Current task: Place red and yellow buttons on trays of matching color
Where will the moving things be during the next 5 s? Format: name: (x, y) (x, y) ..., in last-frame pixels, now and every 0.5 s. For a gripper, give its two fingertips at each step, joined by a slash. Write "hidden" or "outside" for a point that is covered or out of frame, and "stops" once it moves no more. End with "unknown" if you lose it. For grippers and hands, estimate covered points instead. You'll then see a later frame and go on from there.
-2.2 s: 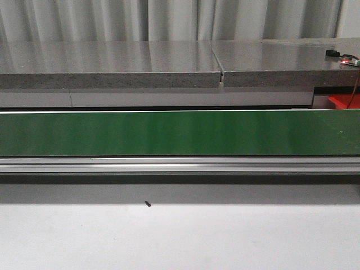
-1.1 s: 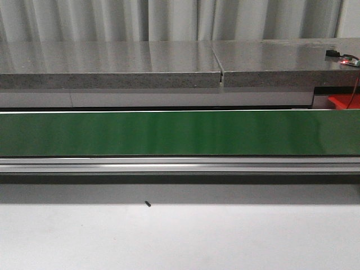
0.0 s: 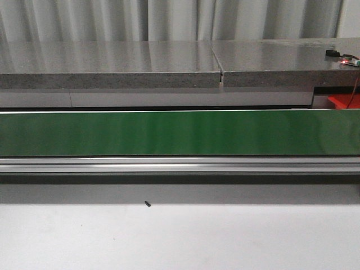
yellow push button: hidden hidden hidden hidden hidden (2, 121) (7, 115) (18, 113) (34, 113) (51, 112) (67, 112)

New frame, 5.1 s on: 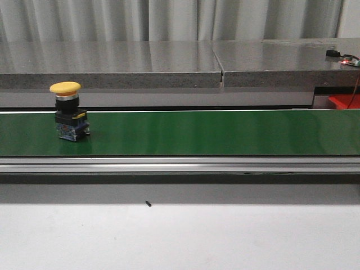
yellow push button: (70, 112) (87, 112) (103, 112) (120, 111) (137, 111) (155, 111) (171, 111) (188, 111) (205, 111) (222, 111) (239, 110)

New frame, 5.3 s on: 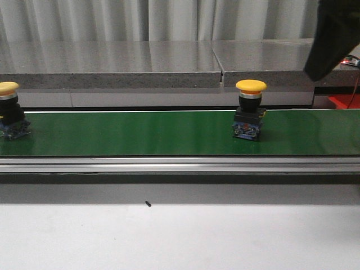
yellow push button: (250, 110) (267, 110) (284, 110) (304, 107) (357, 92) hidden hidden hidden hidden hidden hidden
yellow push button: (11, 111) (26, 111) (41, 111) (56, 111) (72, 111) (88, 110) (105, 110) (122, 110) (139, 110) (156, 110) (172, 110)
robot's right gripper: (324, 76)/outside (278, 93)/(316, 92) (277, 96)/(314, 94) (289, 107)/(309, 106) outside outside outside outside outside outside (326, 71)/outside

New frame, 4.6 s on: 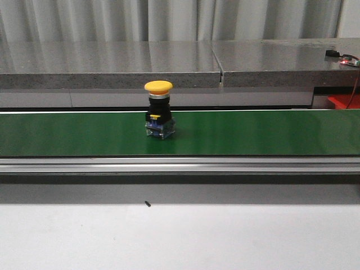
yellow push button: (160, 110) (175, 110) (191, 110) (208, 110) (220, 105) (219, 86) hidden hidden hidden hidden hidden
robot's right gripper: outside (309, 73)/(345, 72) (237, 87)/(270, 85) (213, 95)/(244, 93) (218, 110)/(236, 107) (234, 68)/(252, 68) outside outside outside outside outside

